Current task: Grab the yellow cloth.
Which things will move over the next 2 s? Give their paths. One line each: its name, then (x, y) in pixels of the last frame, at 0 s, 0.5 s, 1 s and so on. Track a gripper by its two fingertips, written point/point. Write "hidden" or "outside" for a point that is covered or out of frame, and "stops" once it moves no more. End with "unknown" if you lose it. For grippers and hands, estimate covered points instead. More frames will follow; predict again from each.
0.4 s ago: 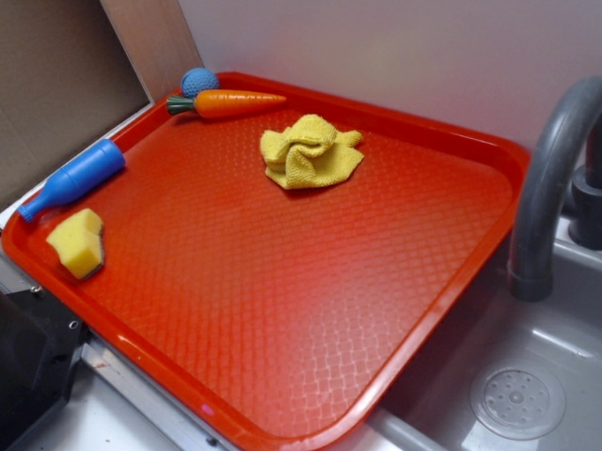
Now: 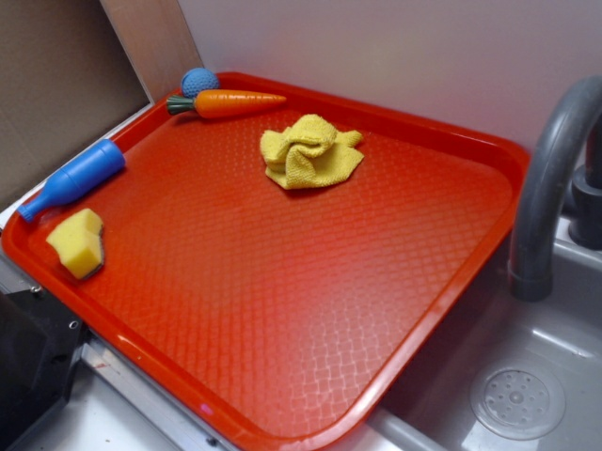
yellow cloth: (310, 153) (310, 153) (307, 154) (298, 161) (288, 172)
robot's right gripper: outside (149, 27)/(197, 62) (285, 97)/(318, 125) (282, 143)/(305, 169) (268, 176)/(279, 194)

